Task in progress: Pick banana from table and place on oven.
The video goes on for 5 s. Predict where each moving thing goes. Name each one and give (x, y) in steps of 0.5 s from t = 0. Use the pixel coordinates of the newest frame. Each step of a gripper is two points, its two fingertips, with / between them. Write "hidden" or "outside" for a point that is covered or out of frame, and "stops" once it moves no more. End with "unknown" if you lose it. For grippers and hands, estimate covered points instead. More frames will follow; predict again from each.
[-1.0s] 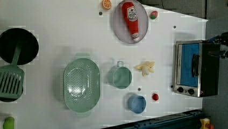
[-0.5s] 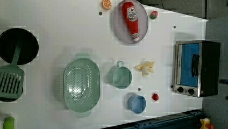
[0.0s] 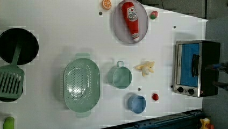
peeled toy banana: (145, 68) (145, 68) (145, 68) (145, 68) (146, 69) (148, 63) (174, 65) (214, 63) (227, 62) (226, 71) (223, 77)
black robot gripper: (206, 68)/(213, 83) (170, 60)/(178, 74) (150, 64)/(159, 76) (142, 65)/(151, 76) (141, 68)/(148, 74) (144, 63)/(150, 68) (169, 65)/(176, 71) (201, 64)/(210, 72) outside outside (221, 76)/(227, 84)

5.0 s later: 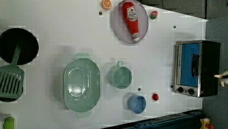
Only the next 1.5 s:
peeled toy banana: (224, 77) (215, 74) stops
black robot gripper: (221, 77)/(227, 84) (220, 66)/(227, 80) (219, 60)/(227, 73) outside

